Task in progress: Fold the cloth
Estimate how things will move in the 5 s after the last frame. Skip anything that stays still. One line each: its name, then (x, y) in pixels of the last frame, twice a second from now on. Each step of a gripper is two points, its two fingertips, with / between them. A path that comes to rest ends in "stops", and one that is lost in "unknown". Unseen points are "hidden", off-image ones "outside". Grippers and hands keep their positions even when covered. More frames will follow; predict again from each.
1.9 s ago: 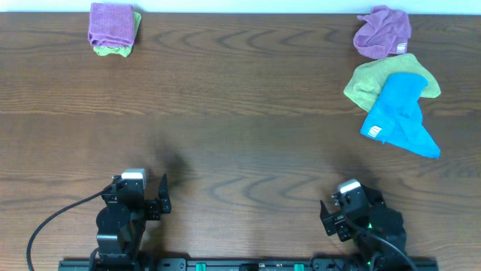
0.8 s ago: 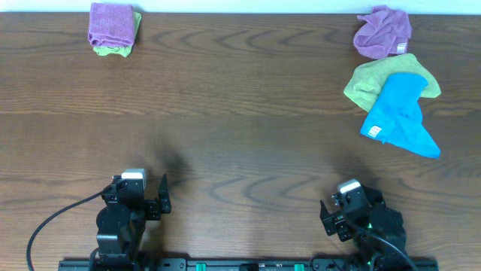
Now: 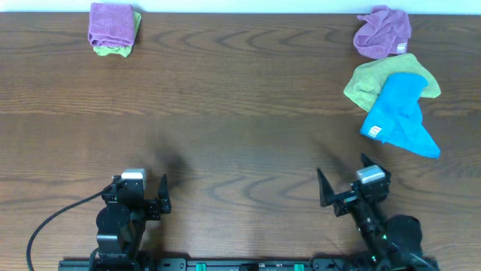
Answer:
blue cloth: (399, 117) (399, 117) (399, 117) (399, 117) (399, 117) (399, 117) (399, 117) (400, 117) (328, 107) (238, 96) (236, 96)
robot's right gripper: (319, 169)/(359, 154) (360, 132)/(395, 147) (371, 78)/(405, 91) (372, 87)/(402, 102) (393, 99)/(396, 101) (396, 89)/(412, 97) (400, 111)/(412, 115) (415, 87)/(415, 87) (322, 45)/(322, 45) (270, 89)/(302, 72) (249, 115)/(269, 103)

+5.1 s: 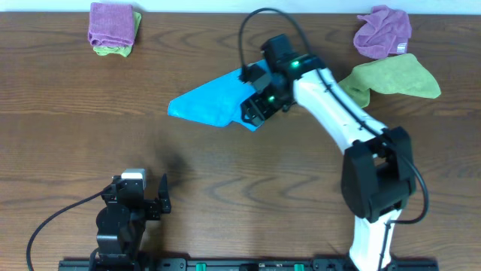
blue cloth: (236, 96) (236, 96) (236, 95) (236, 92) (240, 99) (235, 88) (225, 63) (230, 77) (243, 94) (252, 95) (257, 96)
robot's right gripper: (242, 120)/(261, 105) (250, 135)/(267, 117) (251, 127)/(256, 121) (253, 90)/(253, 90) (253, 76)/(253, 76) (237, 42)/(237, 42) (221, 18)/(221, 18) (217, 49)/(217, 49) (305, 87)/(326, 82) (263, 96)/(263, 96) (269, 100)/(269, 100)

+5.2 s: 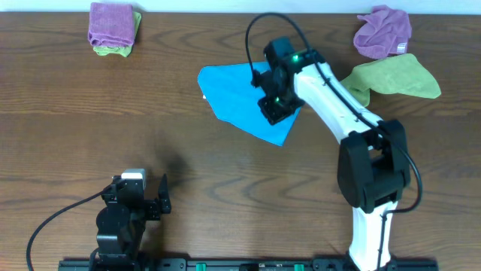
blue cloth: (257, 96) (257, 96) (257, 101) (257, 104) (257, 104) (257, 104) (257, 104) (253, 101) (250, 96) (261, 93) (272, 89)
robot's right gripper: (270, 119)/(270, 119) (270, 131)/(270, 131) (279, 157)/(279, 157) (272, 134)/(278, 131) (266, 151)/(278, 141) (272, 153)/(281, 145) (267, 148)/(280, 137) (272, 144)/(274, 142) (241, 92)/(241, 92) (210, 72)/(210, 72) (323, 78)/(327, 78)

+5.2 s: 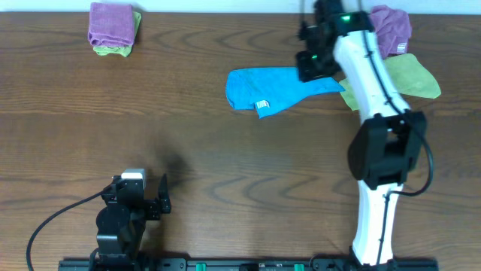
blue cloth: (277, 87) (277, 87) (277, 88) (276, 87) (246, 87) (216, 96) (260, 119) (279, 123) (289, 121) (243, 126) (243, 126)
robot's right gripper: (295, 78)/(308, 76) (256, 109)/(270, 96) (250, 114)/(266, 97) (267, 99)/(267, 99) (243, 41)/(243, 41) (219, 54)/(219, 54) (274, 77)/(274, 77) (309, 82)/(309, 82) (298, 73)/(298, 73) (224, 115)/(246, 92) (247, 137)/(266, 119)

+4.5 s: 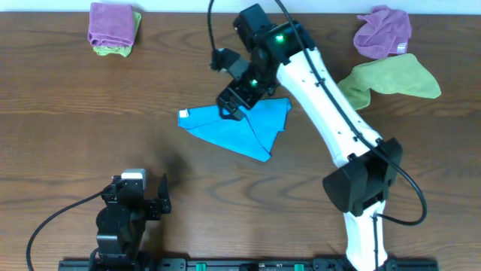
blue cloth: (243, 126) (243, 126) (243, 126) (242, 126) (237, 130) (232, 133) (232, 133) (233, 133) (233, 126) (234, 118) (234, 111)
robot's right gripper: (224, 115)/(246, 92) (247, 137)/(266, 119) (239, 143)/(254, 125) (238, 140)/(238, 140) (232, 162)/(232, 162) (241, 144)/(241, 144) (251, 135)/(261, 121) (257, 120)/(259, 117) (253, 111)/(258, 106) (248, 72)/(248, 72) (234, 95)/(258, 74)

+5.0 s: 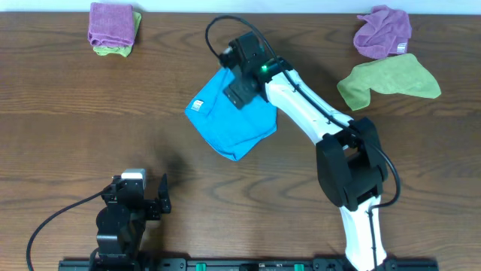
blue cloth: (234, 111) (236, 106) (238, 106) (240, 112) (244, 118) (247, 123) stops
robot's left gripper: (127, 175)/(164, 176) (127, 175)/(164, 176) (127, 175)/(164, 176) (127, 175)/(164, 176) (127, 175)/(164, 176) (124, 175)/(162, 176) (124, 173)/(162, 173) (144, 159)/(178, 163) (165, 138)/(196, 141) (194, 114)/(225, 132) (193, 129)/(216, 146)
robot's right gripper: (234, 95)/(258, 74) (237, 119)/(237, 119) (233, 152)/(233, 152) (251, 171)/(251, 171) (264, 167)/(264, 167) (253, 139)/(277, 113) (261, 158)/(288, 126) (260, 154)/(287, 124) (284, 115)/(318, 95) (329, 98)/(363, 91) (341, 96)/(374, 92)

